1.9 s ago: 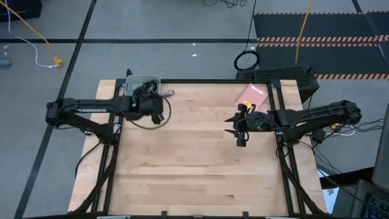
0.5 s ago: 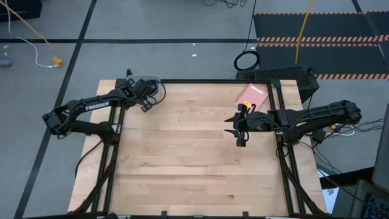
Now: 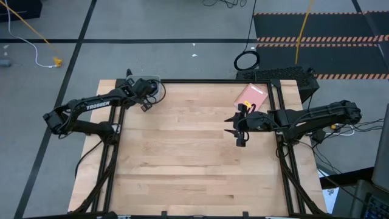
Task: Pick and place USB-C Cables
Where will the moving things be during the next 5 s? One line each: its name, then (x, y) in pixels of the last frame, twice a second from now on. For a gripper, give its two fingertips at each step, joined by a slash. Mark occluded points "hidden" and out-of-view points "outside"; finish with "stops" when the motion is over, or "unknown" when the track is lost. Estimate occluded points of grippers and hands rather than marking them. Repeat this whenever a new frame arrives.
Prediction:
robot's left gripper: (141, 92)/(142, 93) (142, 89)/(145, 92) (142, 92)/(145, 95) (166, 98)/(168, 101) (178, 106)/(178, 106) (180, 119)/(180, 119) (179, 126)/(179, 127) (176, 133)/(176, 133) (176, 136)/(176, 136) (177, 136)/(177, 136) (175, 130)/(175, 130)
robot's right gripper: (224, 128)/(225, 121) (224, 128)/(225, 121) (224, 128)/(225, 121) (223, 128)/(224, 120) (221, 129)/(221, 126) (225, 133)/(225, 132) (234, 134)/(234, 134) (239, 141)/(239, 141) (241, 142)/(241, 142) (240, 141)/(240, 141) (242, 135)/(242, 135)

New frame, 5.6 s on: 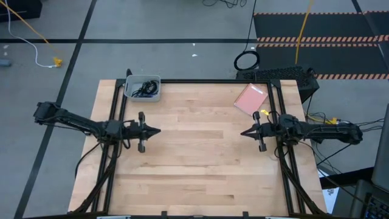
robot's left gripper: (161, 131)/(161, 131) (159, 131)/(159, 131) (159, 131)/(159, 131) (159, 131)/(159, 131) (159, 131)/(159, 131) (160, 131)/(160, 131) (160, 131)/(160, 131) (160, 131)/(160, 131) (160, 133)/(160, 133) (156, 134)/(156, 134) (153, 130)/(153, 131)
robot's right gripper: (241, 134)/(241, 134) (242, 127)/(242, 127) (242, 118)/(242, 118) (242, 122)/(242, 122) (242, 125)/(242, 125) (242, 128)/(242, 128) (242, 130)/(242, 130) stops

